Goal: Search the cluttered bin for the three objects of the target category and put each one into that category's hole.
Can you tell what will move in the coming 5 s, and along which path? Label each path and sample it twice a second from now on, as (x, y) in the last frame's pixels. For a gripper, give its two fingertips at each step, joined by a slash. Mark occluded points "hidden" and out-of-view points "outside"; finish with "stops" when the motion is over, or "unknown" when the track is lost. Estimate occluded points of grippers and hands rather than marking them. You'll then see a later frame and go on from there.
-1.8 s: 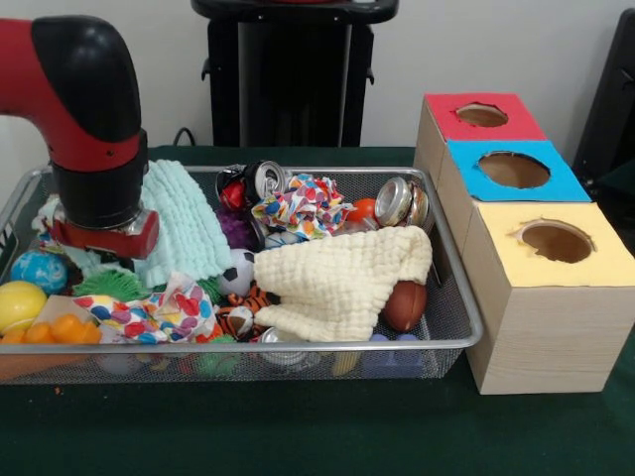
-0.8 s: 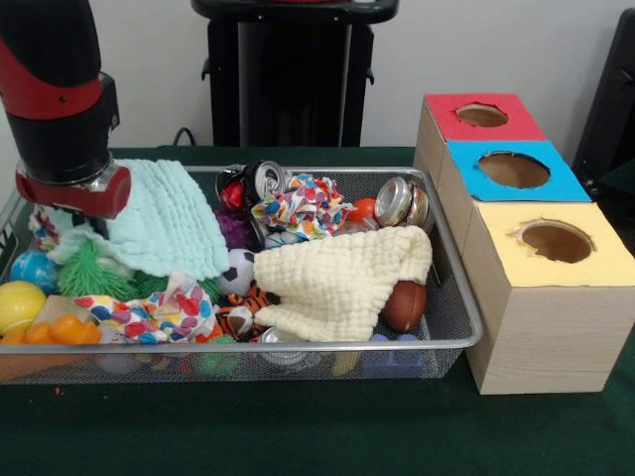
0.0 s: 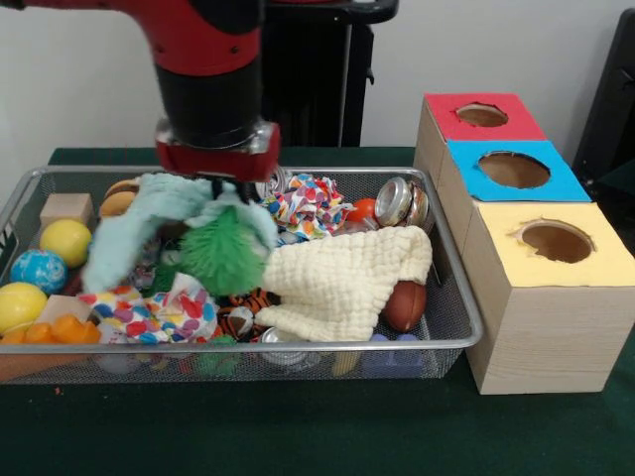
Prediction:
mint green cloth: (169, 218) (252, 229) (268, 230) (265, 229) (219, 222) (159, 225) (128, 248) stops
green spiky ball: (223, 254) (310, 237) (305, 227) (277, 219) (189, 211) (112, 203) hidden hidden hidden hidden hidden
crumpled polka-dot paper: (131, 263) (143, 265) (138, 271) (134, 275) (131, 277) (127, 278) hidden hidden hidden hidden hidden
robot gripper: (218, 200)/(245, 204) (304, 185)/(333, 187) (300, 175)/(329, 178) (273, 168)/(302, 174) (189, 166)/(216, 174) (98, 163)/(131, 175) (62, 159)/(107, 177) (99, 156)/(149, 174) (200, 170)/(257, 181) (261, 203)/(317, 210) (272, 235)/(321, 242)

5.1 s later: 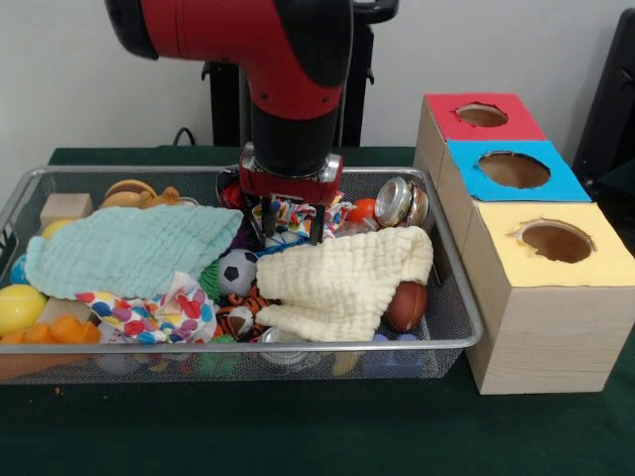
crushed clear plastic bottle: (349, 232) (349, 232) (347, 230) (322, 229) (319, 229) (301, 227) (268, 221) (261, 218) stops
crumpled polka-dot paper: (303, 208) (318, 197) (364, 198) hidden (366, 204) (352, 210) (321, 206) (330, 201) stops
crushed red and black can: (247, 185) (243, 181) (225, 185) (221, 186) (221, 186) (215, 185) (186, 176) (161, 174) stops
crushed silver can: (401, 203) (401, 202) (403, 202) hidden hidden hidden (377, 229) (382, 230) stops
blue spiky toy with eyes: (288, 250) (291, 247) (292, 247) (290, 247) (289, 247) (279, 248) (257, 254) stops
robot gripper: (269, 236)/(316, 244) (292, 214)/(338, 221) (350, 211)/(395, 216) (356, 256)/(397, 263) (353, 255)/(393, 263) (323, 240)/(366, 250) (266, 233)/(310, 244) (236, 223)/(282, 236) (217, 197)/(264, 211) (191, 184)/(237, 199) (221, 179)/(265, 193)

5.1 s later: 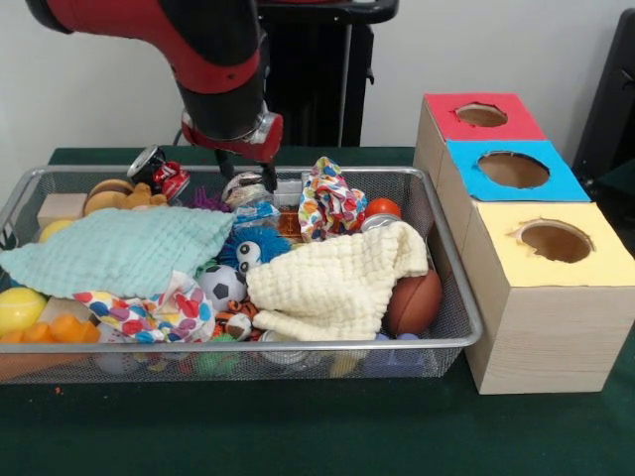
crushed clear plastic bottle: (256, 217) (254, 231) (254, 238) (256, 240) (255, 226) (253, 196) (254, 200) (339, 183) (420, 166) (508, 197) (534, 181)
robot gripper: (227, 178)/(271, 191) (226, 226)/(269, 236) (236, 247)/(277, 256) (249, 250)/(273, 255) (252, 228)/(279, 234) (250, 196)/(277, 204) (254, 196)/(282, 203) (337, 167)/(367, 176) (415, 150)/(448, 158) (493, 179)/(534, 188) (521, 164)/(558, 173)

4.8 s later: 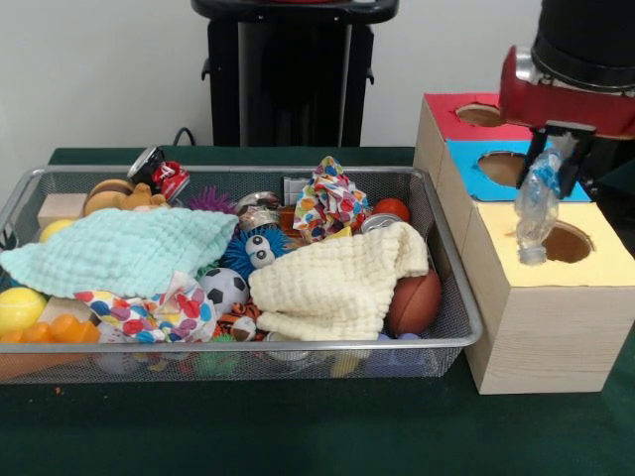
crushed clear plastic bottle: (539, 204) (527, 146) (500, 149) (496, 151) (499, 143) hidden hidden hidden hidden hidden hidden
robot gripper: (522, 186)/(563, 196) (519, 129)/(551, 138) (498, 137)/(525, 143) (490, 149)/(515, 154) (489, 140)/(516, 145) (481, 139)/(520, 147) (476, 142)/(522, 152) (458, 144)/(505, 155) (374, 170)/(424, 182) (256, 197)/(307, 214) (190, 208)/(239, 228)

